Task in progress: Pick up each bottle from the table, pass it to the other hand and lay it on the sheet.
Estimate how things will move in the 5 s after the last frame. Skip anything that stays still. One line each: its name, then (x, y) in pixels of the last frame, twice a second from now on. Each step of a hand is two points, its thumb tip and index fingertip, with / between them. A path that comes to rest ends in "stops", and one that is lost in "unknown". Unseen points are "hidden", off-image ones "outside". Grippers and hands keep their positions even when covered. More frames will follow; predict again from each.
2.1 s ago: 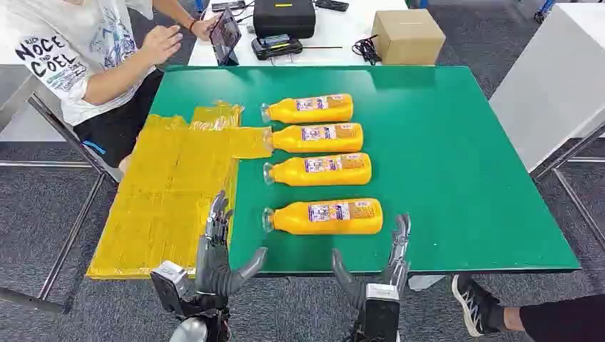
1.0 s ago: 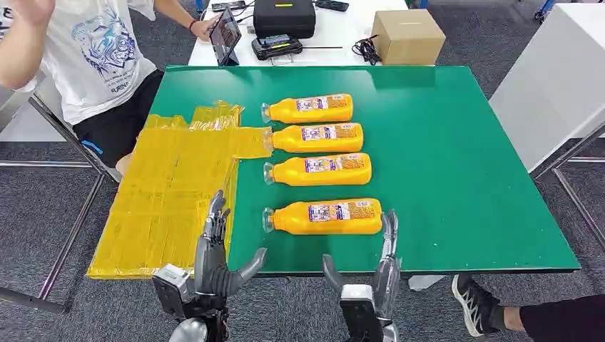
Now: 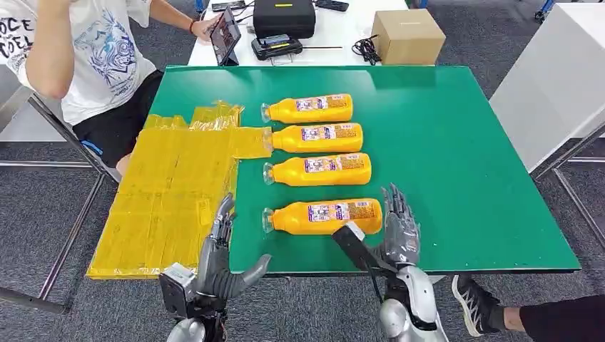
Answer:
orange detergent bottle: (326, 216) (326, 216) (322, 212) (321, 210) (320, 210) (322, 209) (325, 209) (315, 193) (311, 167) (323, 173) (265, 218)
left robot hand: (268, 256)/(231, 194) (269, 256)/(233, 195) (270, 255)/(234, 195) (271, 252)/(237, 194) (273, 251)/(240, 194) (272, 251)/(240, 194) (271, 249)/(238, 194) (271, 250)/(238, 195) (272, 251)/(239, 196) (274, 251)/(244, 196) (276, 253)/(246, 206)
right robot hand: (352, 236)/(384, 188) (348, 231)/(370, 189) (338, 226)/(351, 179) (331, 226)/(335, 178) (327, 228)/(327, 178) (330, 227)/(328, 184) (334, 226)/(331, 190) (325, 216)/(330, 176) (319, 199)/(338, 156) (325, 207)/(348, 165) (276, 255)/(286, 207)
human hand on the left: outside (104, 101)/(102, 116) (126, 147)/(122, 163) (131, 155)/(127, 172) stops

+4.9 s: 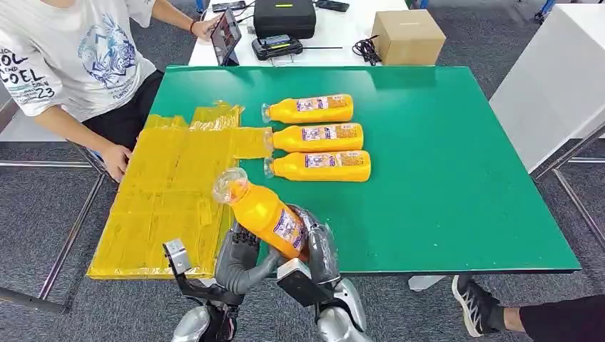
orange detergent bottle: (268, 216) (255, 223) (239, 228) (223, 241) (219, 245) (216, 243) (219, 226) (202, 196) (185, 181) (169, 182) (171, 193)
orange detergent bottle: (320, 166) (320, 166) (320, 166) (321, 169) (337, 190) (348, 211) stops
left robot hand: (277, 252)/(248, 206) (270, 255)/(239, 208) (262, 249)/(238, 198) (249, 249)/(226, 200) (242, 248)/(225, 218) (240, 245)/(225, 217) (240, 226)/(232, 200) (233, 196)/(212, 169) (211, 199)/(211, 166) (192, 207)/(203, 174) (192, 212)/(201, 179)
right robot hand: (277, 254)/(288, 206) (270, 259)/(278, 211) (258, 265)/(262, 215) (240, 274)/(242, 226) (234, 276)/(234, 229) (230, 275)/(235, 224) (244, 262)/(262, 196) (280, 254)/(287, 176) (280, 254)/(272, 173) (273, 257)/(259, 176) (268, 258)/(251, 179)
human hand on the left: (131, 154)/(128, 172) (131, 153)/(128, 171) (135, 147)/(125, 173) (129, 160)/(119, 187) (128, 163)/(117, 192) (128, 163)/(118, 190) (129, 162)/(120, 188) (133, 150)/(123, 179) (135, 142)/(124, 170) (137, 138)/(126, 164) (134, 145)/(125, 172)
human hand on the right: (218, 18)/(217, 31) (218, 18)/(217, 31) (192, 52)/(199, 63) (248, 150)/(261, 157) (275, 199)/(290, 203) (283, 218)/(297, 222) (206, 163)/(215, 171) (117, 79)/(115, 91) (121, 54)/(119, 66) (124, 51)/(120, 65) (129, 73)/(125, 86)

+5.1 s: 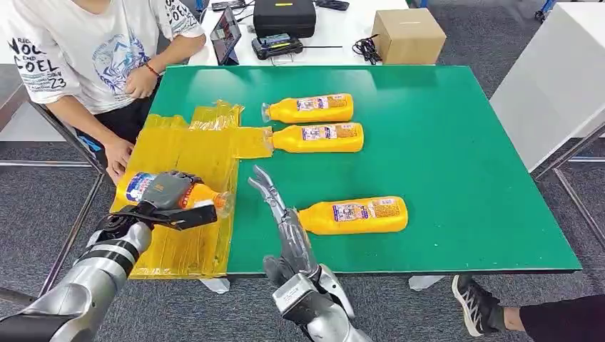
orange detergent bottle: (172, 196) (168, 197) (171, 197) (174, 197) (173, 197) (174, 161) (179, 129) (183, 114) stops
left robot hand: (193, 213)/(201, 180) (193, 214)/(199, 182) (200, 216)/(206, 178) (207, 215)/(212, 173) (210, 203)/(214, 169) (178, 171)/(163, 134) (169, 170)/(136, 134) (179, 197)/(137, 165) (209, 211)/(166, 168) (218, 215)/(177, 170) (221, 215)/(178, 170)
right robot hand: (268, 258)/(250, 180) (263, 259)/(244, 182) (260, 259)/(242, 186) (258, 260)/(240, 189) (255, 261)/(238, 192) (253, 261)/(239, 190) (284, 249)/(285, 182) (338, 231)/(361, 171) (342, 228)/(356, 174) (341, 229)/(351, 178) (340, 230)/(347, 181)
human hand on the left: (133, 146)/(125, 174) (135, 142)/(127, 170) (136, 142)/(127, 171) (138, 145)/(128, 171) (148, 155)/(136, 169) (148, 142)/(137, 165) (140, 118)/(133, 140) (136, 108)/(130, 126) (132, 146)/(122, 170) (129, 158)/(116, 180) (130, 157)/(119, 181)

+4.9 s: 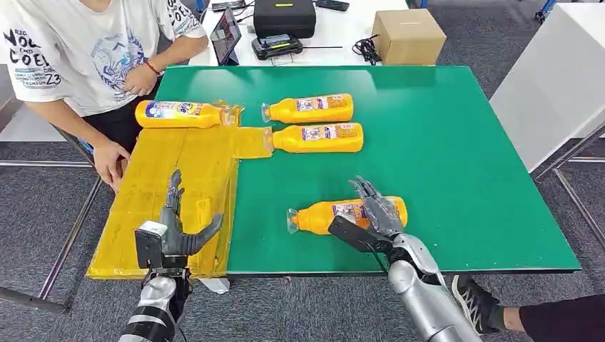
orange detergent bottle: (350, 215) (349, 214) (352, 205) (352, 207) (353, 208) (354, 207) (361, 206) (369, 204) (366, 198) (321, 179) (330, 171)
left robot hand: (220, 215)/(178, 170) (222, 214)/(181, 171) (225, 217)/(186, 174) (228, 218)/(191, 174) (231, 219)/(195, 175) (231, 219)/(195, 175) (231, 218)/(195, 175) (232, 218)/(196, 175) (233, 218)/(197, 175) (235, 221)/(199, 178) (248, 224)/(220, 177)
right robot hand: (340, 230)/(350, 180) (340, 233)/(338, 181) (344, 224)/(338, 172) (347, 228)/(340, 178) (350, 231)/(340, 182) (352, 230)/(342, 182) (361, 225)/(351, 182) (369, 220)/(360, 182) (369, 214)/(361, 178) (330, 206)/(334, 163) (328, 200)/(350, 160)

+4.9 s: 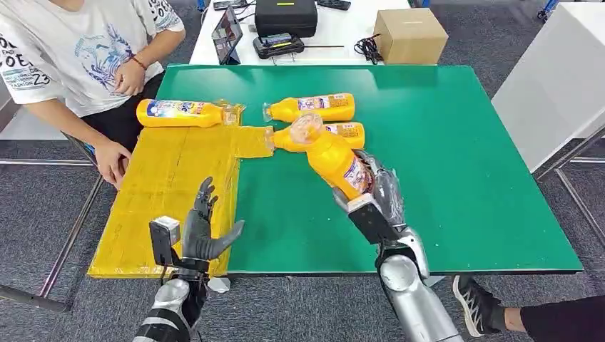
orange detergent bottle: (337, 162) (303, 204) (259, 214) (248, 217) (242, 220) (230, 207) (212, 185) (189, 164) (175, 188) (174, 203) (177, 204)
orange detergent bottle: (316, 138) (316, 138) (316, 138) (316, 138) (320, 142) (330, 166) (340, 201) (344, 215) stops
left robot hand: (242, 221)/(210, 177) (273, 238)/(258, 180) (275, 239)/(263, 178) (264, 232)/(257, 188) (259, 229)/(256, 196) (251, 214)/(241, 181) (239, 190)/(213, 153) (212, 189)/(207, 134) (197, 212)/(212, 170) (194, 222)/(210, 185) (201, 221)/(213, 180)
right robot hand: (335, 192)/(357, 152) (303, 232)/(321, 191) (275, 255)/(279, 203) (262, 256)/(267, 205) (252, 261)/(262, 208) (261, 258)/(271, 198) (280, 250)/(286, 177) (285, 244)/(284, 163) (283, 247)/(273, 162) (281, 248)/(270, 165) (278, 247)/(264, 168)
human hand on the left: (131, 156)/(121, 180) (130, 157)/(119, 180) (130, 157)/(119, 180) (130, 157)/(119, 181) (126, 163)/(114, 188) (125, 167)/(113, 192) (127, 167)/(116, 193) (129, 165)/(119, 192) (130, 157)/(116, 180) (120, 162)/(108, 183) (127, 160)/(118, 183)
human hand on the right: (119, 72)/(113, 91) (117, 72)/(113, 91) (117, 72)/(113, 91) (175, 81)/(182, 91) (238, 124)/(248, 132) (266, 161)/(276, 172) (266, 180)/(280, 194) (213, 126)/(217, 138) (111, 57)/(103, 69) (127, 80)/(122, 94) (134, 81)/(130, 95)

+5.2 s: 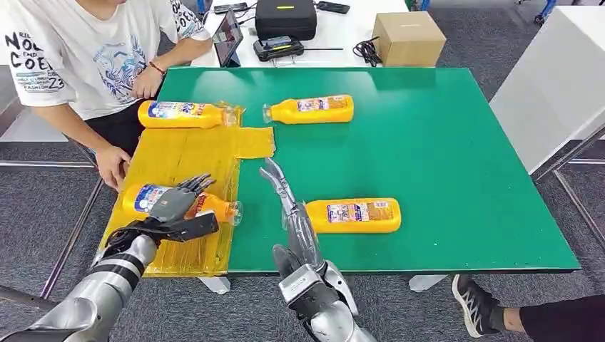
orange detergent bottle: (179, 205) (178, 205) (178, 205) (178, 205) (178, 205) (166, 147) (171, 137) stops
orange detergent bottle: (344, 215) (344, 215) (344, 215) (344, 215) (344, 215) (344, 215) (344, 215) (343, 215) (342, 214) (350, 214) (358, 215)
left robot hand: (203, 221)/(214, 179) (194, 202)/(191, 162) (184, 183)/(168, 146) (131, 159)/(98, 124) (139, 163)/(95, 134) (179, 198)/(126, 162) (194, 203)/(145, 162) (204, 205)/(159, 161) (212, 204)/(169, 160) (216, 202)/(174, 159) (220, 201)/(178, 159)
right robot hand: (277, 247)/(262, 169) (269, 248)/(261, 171) (261, 249)/(259, 174) (235, 256)/(256, 178) (261, 251)/(282, 184) (337, 225)/(355, 163) (347, 232)/(357, 176) (352, 234)/(356, 181) (354, 233)/(354, 180) (360, 233)/(355, 187) (366, 233)/(357, 194)
human hand on the left: (130, 159)/(122, 183) (131, 157)/(123, 181) (132, 156)/(124, 179) (120, 127)/(121, 140) (147, 177)/(138, 194) (135, 135)/(130, 160) (130, 155)/(120, 179) (129, 159)/(118, 186) (130, 154)/(122, 184) stops

